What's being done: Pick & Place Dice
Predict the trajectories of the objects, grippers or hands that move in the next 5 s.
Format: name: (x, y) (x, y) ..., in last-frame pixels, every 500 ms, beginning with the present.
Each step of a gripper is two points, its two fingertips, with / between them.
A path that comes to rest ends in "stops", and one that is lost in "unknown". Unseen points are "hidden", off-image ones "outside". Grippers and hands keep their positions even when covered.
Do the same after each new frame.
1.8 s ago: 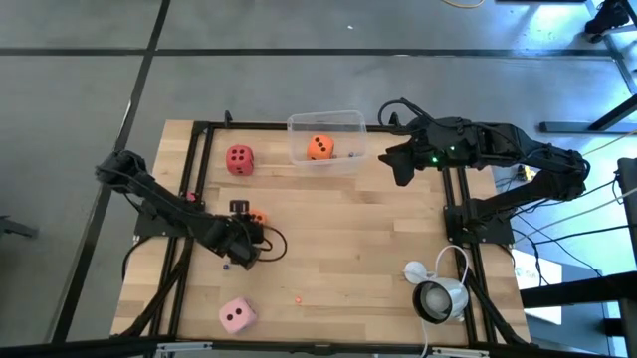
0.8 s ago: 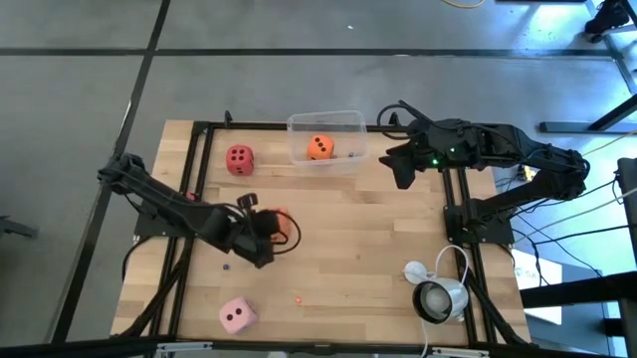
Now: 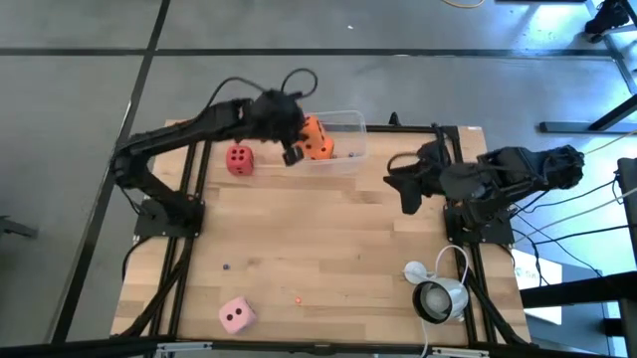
large orange die: (308, 131) (305, 141) (303, 148) stops
robot's left gripper: (303, 130)/(304, 133) (311, 134)/(311, 137) (305, 139)/(305, 141) (302, 148)/(302, 150) (302, 151)/(303, 153) (300, 142)/(302, 153) (306, 128)/(310, 144) (278, 123)/(285, 137) (261, 145)/(271, 154) (261, 152)/(269, 164) (272, 166)/(277, 178)
robot's right gripper: (384, 179)/(391, 171) (374, 184)/(383, 177) (365, 186)/(374, 179) (358, 185)/(366, 177) (358, 186)/(366, 178) stops

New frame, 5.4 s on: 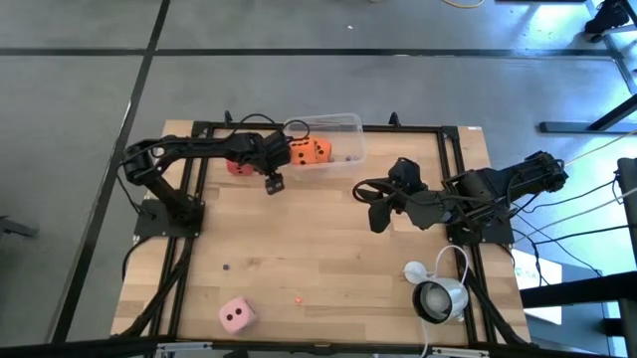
large orange die: (303, 150) (302, 151) (302, 151) (308, 151) (316, 152) stops
large orange die: (318, 150) (321, 150) (321, 150) (327, 150) (335, 150) stops
clear plastic container: (324, 145) (323, 146) (323, 146) (329, 146) (338, 146) stops
robot's left gripper: (273, 167)/(278, 179) (276, 155)/(282, 167) (275, 145)/(279, 149) (288, 142)/(288, 142) (300, 142)/(300, 142) (276, 153)/(277, 155) (273, 159)/(278, 169) (273, 165)/(277, 174) (272, 167)/(276, 176) stops

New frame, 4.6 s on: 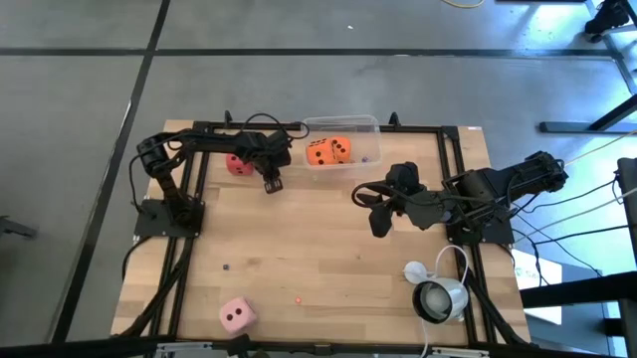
robot's left gripper: (274, 170)/(274, 172) (275, 171)/(275, 172) (277, 156)/(277, 156) (303, 123)/(303, 123) (317, 130)/(317, 130) (312, 132)/(312, 132) (313, 132)/(313, 133) (313, 132)/(316, 138) (307, 128)/(315, 133) (309, 127)/(316, 132) (317, 130)/(324, 132)
robot's right gripper: (358, 195)/(365, 185) (358, 195)/(365, 186) (358, 195)/(365, 186) (357, 190)/(365, 181) (357, 193)/(364, 184) (357, 193)/(364, 184) (357, 193)/(364, 184) (357, 193)/(364, 184) (357, 193)/(364, 184) (357, 193)/(364, 184) (357, 171)/(365, 165)

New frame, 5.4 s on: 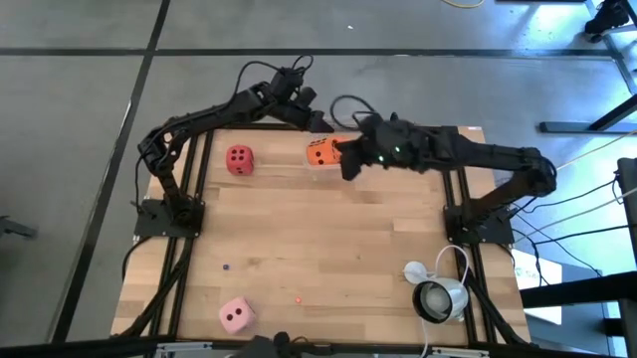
robot's left gripper: (326, 129)/(332, 130) (329, 130)/(333, 133) (328, 125)/(333, 129) (302, 147)/(305, 152) (271, 167)/(272, 176) (258, 196)/(259, 207) (231, 225)/(230, 239) (227, 245)/(225, 260) (228, 254)/(223, 270) (223, 261)/(221, 276) (222, 259)/(222, 274)
robot's right gripper: (337, 144)/(337, 144) (333, 129)/(333, 129) (330, 129)/(330, 129) (340, 136)/(340, 136) (370, 189)/(370, 189) (375, 195)/(375, 194) stops

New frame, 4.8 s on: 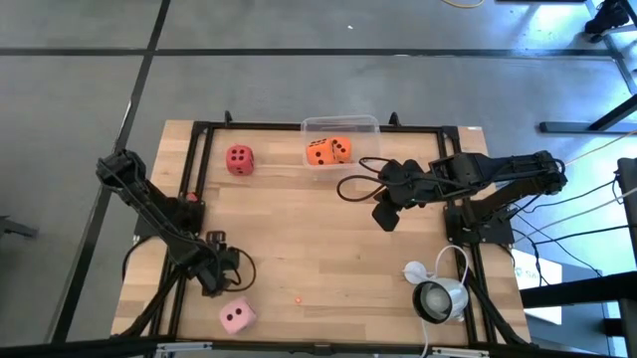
robot's left gripper: (223, 260)/(222, 276) (227, 264)/(226, 278) (225, 267)/(224, 278) (222, 271)/(222, 273) (225, 272)/(225, 273) (251, 249)/(251, 249) (285, 174)/(286, 174) (314, 132)/(315, 132) (316, 122)/(317, 122) (314, 131)/(314, 131) (312, 128)/(312, 128)

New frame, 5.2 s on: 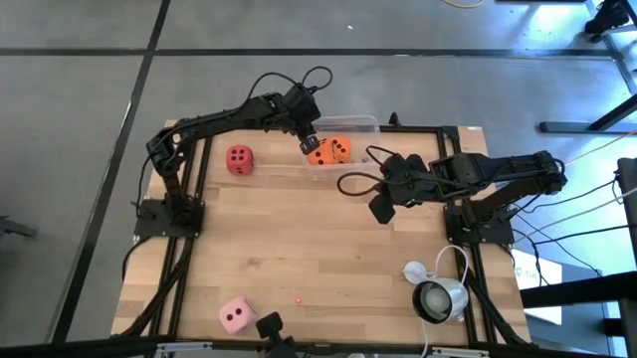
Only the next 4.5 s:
robot's left gripper: (312, 127)/(312, 128) (318, 127)/(320, 133) (321, 127)/(326, 136) (291, 149)/(292, 160) (248, 228)/(244, 239) (216, 284)/(210, 295) (206, 310)/(197, 325) (214, 312)/(201, 331) (222, 313)/(208, 332) (230, 314)/(217, 331)
robot's right gripper: (375, 188)/(375, 187) (375, 187)/(375, 186) (373, 188)/(374, 187) (369, 180)/(370, 180) (361, 191)/(361, 191) (359, 197)/(359, 196) (359, 209)/(360, 208) (360, 210)/(360, 210) (361, 218)/(362, 218) (361, 225)/(362, 225)

